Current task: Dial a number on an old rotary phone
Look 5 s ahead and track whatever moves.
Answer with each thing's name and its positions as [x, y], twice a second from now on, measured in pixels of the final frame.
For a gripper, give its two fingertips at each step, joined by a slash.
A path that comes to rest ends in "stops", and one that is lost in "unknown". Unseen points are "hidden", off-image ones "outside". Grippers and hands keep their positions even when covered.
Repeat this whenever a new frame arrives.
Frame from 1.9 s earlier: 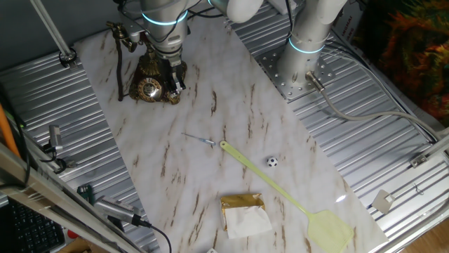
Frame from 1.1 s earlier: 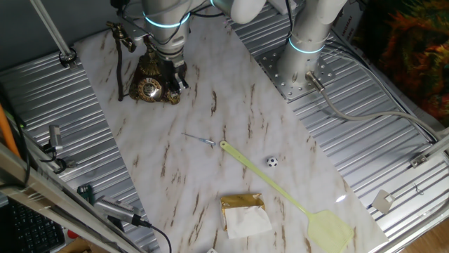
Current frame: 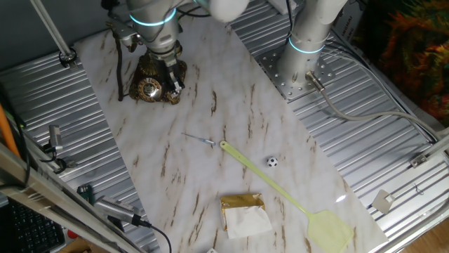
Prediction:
gripper: [174, 95]/[174, 95] [179, 101]/[179, 101] [183, 115]/[183, 115] [193, 123]/[193, 123] [199, 132]/[199, 132] [202, 134]/[202, 134] stops

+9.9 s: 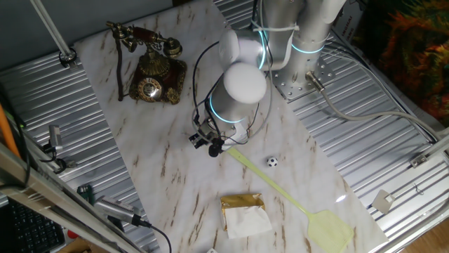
gripper: [202, 144]/[202, 144] [202, 144]/[202, 144] [202, 145]/[202, 145] [203, 145]/[203, 145] [204, 148]/[204, 148] [204, 148]/[204, 148] [206, 148]/[206, 148] [209, 147]/[209, 147] [213, 144]/[213, 144] stops

